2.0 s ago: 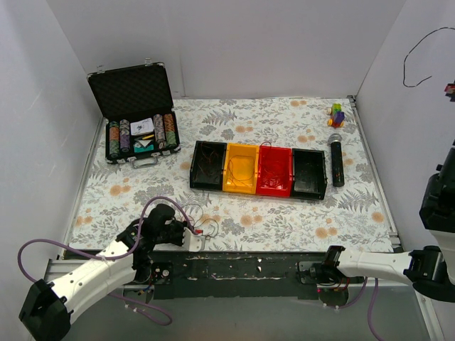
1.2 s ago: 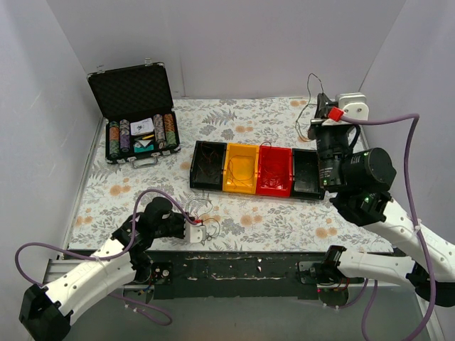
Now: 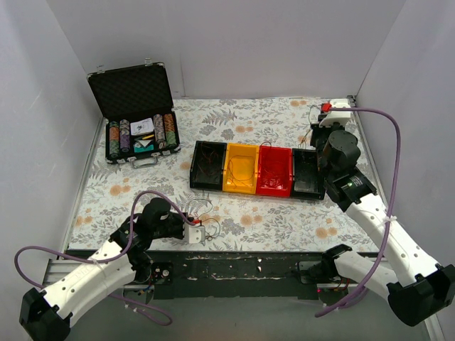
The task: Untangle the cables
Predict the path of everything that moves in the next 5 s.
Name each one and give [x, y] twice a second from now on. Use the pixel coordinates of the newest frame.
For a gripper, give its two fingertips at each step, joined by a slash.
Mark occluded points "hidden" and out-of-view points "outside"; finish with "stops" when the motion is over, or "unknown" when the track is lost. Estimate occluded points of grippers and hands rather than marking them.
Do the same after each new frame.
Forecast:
thin black wire: [308, 134] [307, 158] [307, 172] stops
robot's right gripper: [321, 118]/[321, 118] [319, 142]/[319, 142] [312, 167]/[312, 167] [314, 147]/[314, 147] [311, 160]/[311, 160] [300, 138]/[319, 141] [241, 204]/[257, 193] [212, 238]/[224, 223] [200, 236]/[206, 229] [216, 234]/[216, 234] [211, 236]/[218, 230]

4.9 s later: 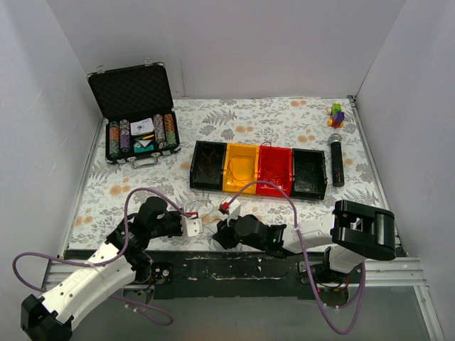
thin black wire: [206, 220] [203, 220] [225, 201] [248, 173] [276, 153] [303, 130] [324, 123] [356, 112] hidden [402, 114] [352, 97]
thin red wire: [197, 216] [197, 216] [195, 215] [194, 212] [196, 210] [197, 210] [198, 213] [196, 216] [191, 211] [196, 198] [198, 195]
robot's left gripper: [191, 218]/[192, 219] [191, 218]/[192, 220] [191, 218]/[191, 220] [191, 219]/[191, 220] [191, 218]/[191, 220] [192, 216]/[193, 218] [188, 223]/[189, 225] [184, 222]/[184, 223] [171, 221]/[171, 223] [190, 202]/[190, 204] [191, 206]/[191, 208]
robot's right gripper: [212, 236]/[218, 230] [205, 235]/[209, 231] [240, 195]/[240, 195] [303, 137]/[303, 137] [356, 97]/[356, 97] [410, 45]/[410, 45] outside outside outside outside [417, 37]/[417, 37]

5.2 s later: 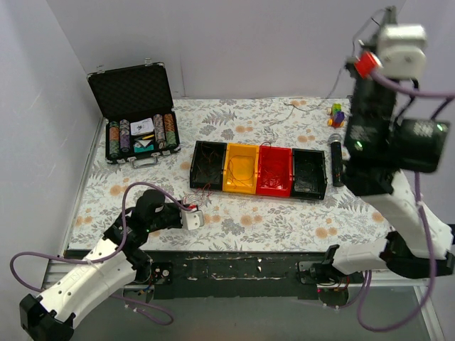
thin black wire: [327, 89] [303, 101] [322, 106] [328, 112] [324, 123] [314, 147] [312, 168] [315, 170] [312, 172] stops
thin red wire: [198, 196] [197, 197] [196, 200] [196, 201] [196, 201] [196, 201] [196, 201] [196, 201] [197, 200] [202, 194] [222, 172]
robot's left gripper: [190, 207]/[191, 209] [188, 209]/[188, 210] [187, 211]/[187, 213] [187, 212]/[187, 214] [186, 213]/[186, 215] [186, 213]/[186, 215] [186, 213]/[187, 215] [187, 213]/[187, 215] [187, 214]/[187, 216] [195, 204]/[195, 206] [221, 179]/[221, 180]
robot's right gripper: [386, 5]/[386, 5] [345, 8]/[345, 8] [374, 12]/[374, 12] [385, 18]/[385, 18] [347, 71]/[347, 71] [324, 124]/[324, 124] [332, 160]/[332, 160] [363, 145]/[363, 145] [344, 152]/[344, 152] [323, 161]/[323, 161] [312, 153]/[328, 156]

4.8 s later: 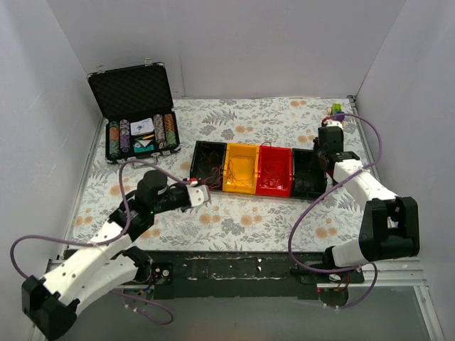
thin red wire: [213, 179] [233, 165] [237, 169] stops
robot's left gripper: [209, 190]/[209, 192] [230, 167]/[230, 169] [235, 170]/[236, 172] [239, 164]/[249, 176] [234, 152]/[248, 169] [223, 152]/[235, 169] [215, 154]/[228, 168] [214, 156]/[227, 170] stops
robot's right gripper: [315, 161]/[321, 162] [317, 140]/[335, 144] [321, 136]/[340, 141] [301, 148]/[319, 151] [282, 164]/[297, 161] [283, 178]/[295, 174] [284, 176]/[293, 172] [285, 174]/[291, 171] [296, 169]/[296, 169] [316, 166]/[317, 166] [291, 167]/[300, 164]

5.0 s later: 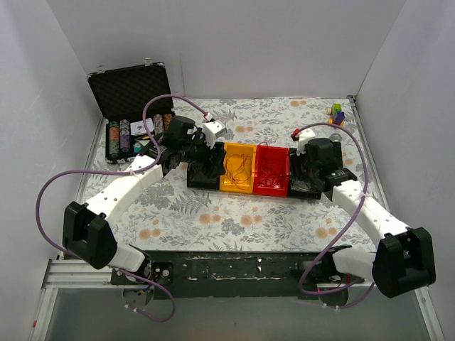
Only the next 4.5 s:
robot's left gripper: [212, 158]/[225, 172] [212, 159]/[225, 173] [211, 158]/[225, 173] [210, 159]/[224, 173] [210, 159]/[223, 173] [209, 159]/[223, 173] [208, 161]/[222, 176] [207, 161]/[221, 175] [206, 162]/[220, 176] [199, 152]/[218, 167]
robot's right gripper: [290, 168]/[299, 165] [285, 175]/[291, 168] [281, 177]/[283, 174] [287, 165]/[287, 165] [319, 155]/[319, 155] [314, 166]/[314, 166] [306, 176]/[306, 176] [304, 168]/[304, 168] [297, 161]/[312, 161] [299, 142]/[322, 142]

